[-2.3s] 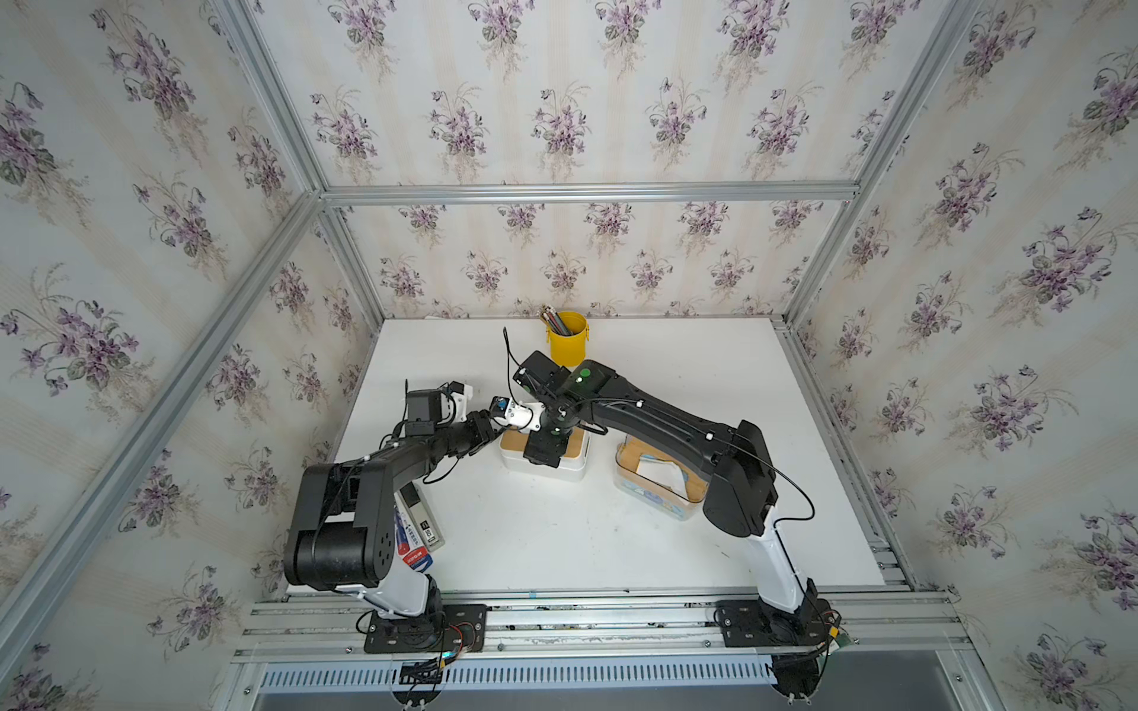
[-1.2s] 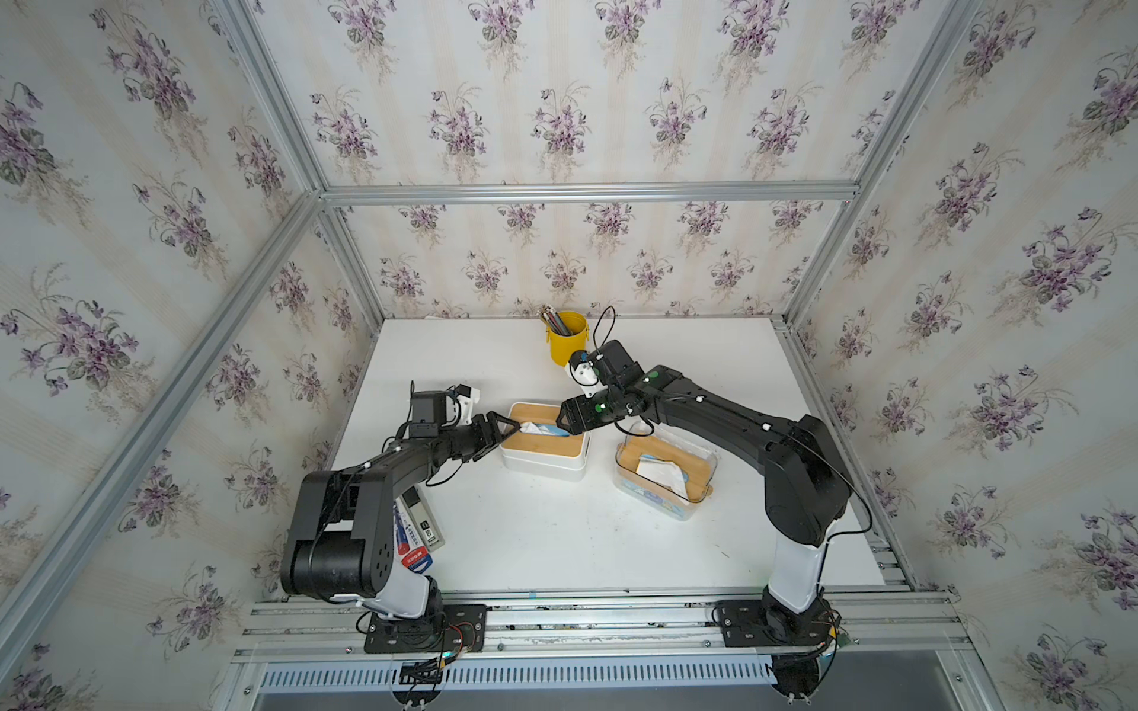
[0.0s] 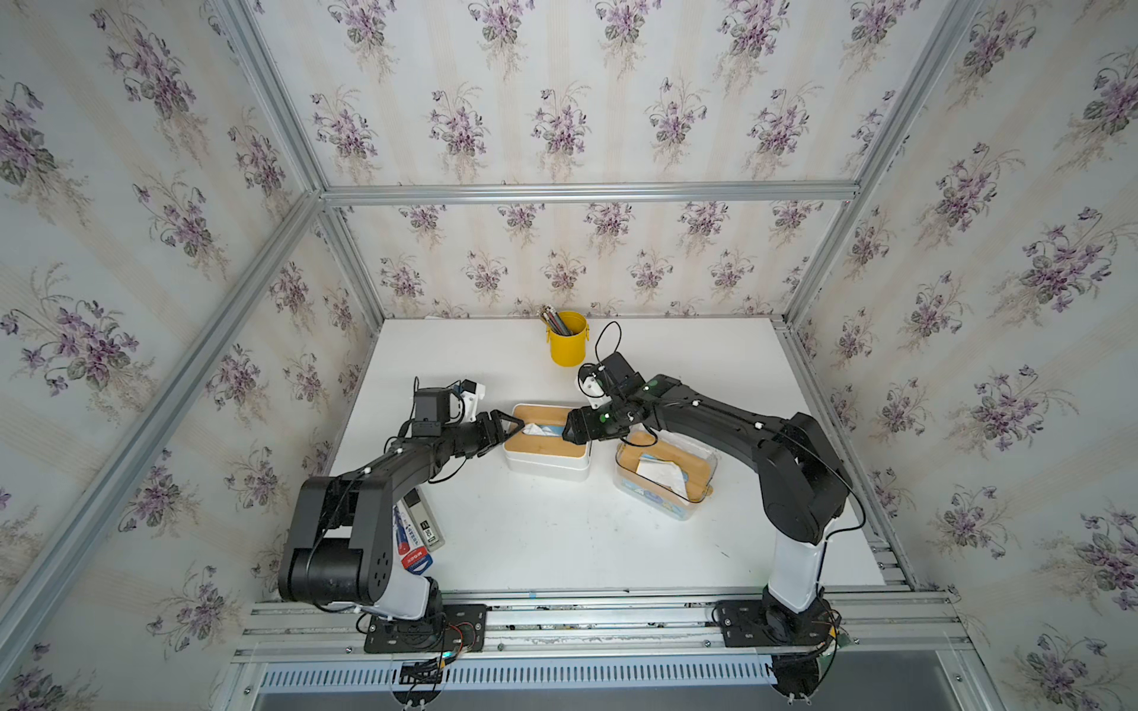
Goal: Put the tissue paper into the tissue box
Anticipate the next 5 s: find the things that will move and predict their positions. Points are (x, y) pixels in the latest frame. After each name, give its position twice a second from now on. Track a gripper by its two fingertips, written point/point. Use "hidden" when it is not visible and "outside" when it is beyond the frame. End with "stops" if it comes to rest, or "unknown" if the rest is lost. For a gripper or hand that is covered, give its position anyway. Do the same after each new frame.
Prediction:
robot's left gripper: (510, 434)/(525, 425) (505, 463)/(520, 451) (506, 462)/(522, 450) (506, 464)/(523, 451) (506, 465)/(524, 452) (503, 459)/(525, 446) (497, 465)/(518, 453) (492, 456)/(517, 443) (475, 455)/(505, 442) stops
robot's right gripper: (563, 438)/(590, 433) (555, 434)/(579, 429) (560, 434)/(585, 430) (566, 437)/(582, 435) (566, 440)/(585, 438) (578, 436)/(596, 432) (579, 436)/(594, 431) (549, 446)/(563, 433) (537, 449)/(547, 437) (536, 450)/(543, 441) (537, 449)/(539, 446)

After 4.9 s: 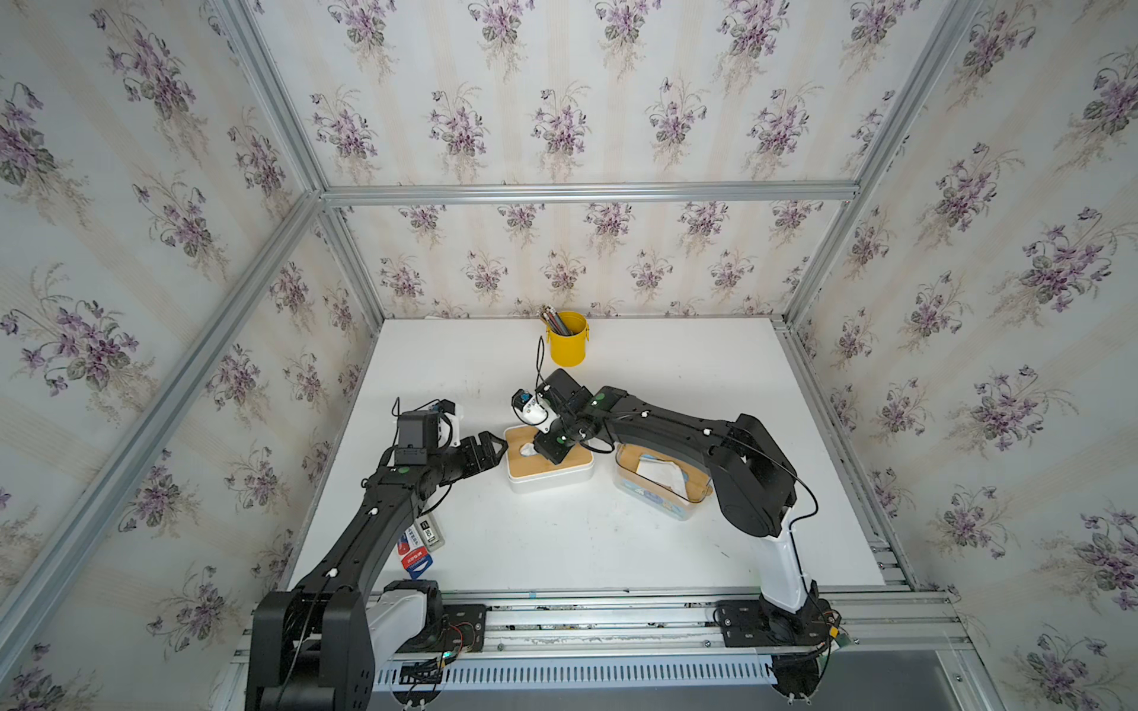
robot's left gripper: (476, 458)/(506, 445) (480, 461)/(509, 448) (488, 472)/(515, 459) (491, 472)/(517, 460) (491, 470)/(517, 458) (490, 470)/(517, 458) (490, 470)/(516, 459) (489, 471)/(516, 459) (487, 464)/(515, 453) (492, 465)/(518, 456) (501, 467)/(524, 458)
robot's right gripper: (536, 449)/(540, 445) (537, 445)/(537, 444) (530, 437)/(531, 436) (536, 428)/(541, 421) (538, 450)/(547, 439) (536, 448)/(540, 442) (538, 434)/(539, 433) (547, 414)/(553, 406) (572, 423)/(584, 410) (574, 442)/(584, 432) (574, 438)/(580, 432)

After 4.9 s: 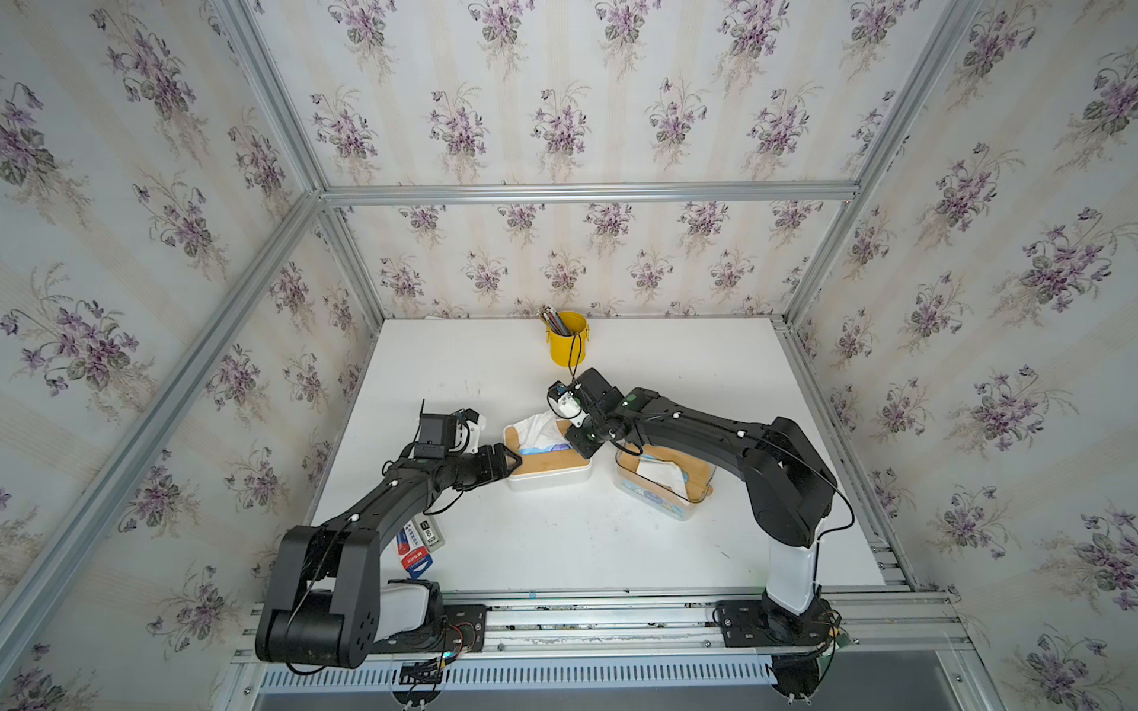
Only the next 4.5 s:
robot's left gripper: (496, 471)/(521, 462) (512, 449)/(534, 440) (489, 426)/(522, 420) (421, 403)/(468, 395) (413, 410)/(457, 408) (428, 407)/(471, 408) stops
robot's right gripper: (574, 441)/(580, 434) (586, 421)/(595, 413) (636, 401)/(656, 393) (725, 385)/(769, 391) (729, 404)/(774, 414) (735, 401)/(780, 412) (733, 416)/(779, 426) (733, 403)/(779, 412) stops

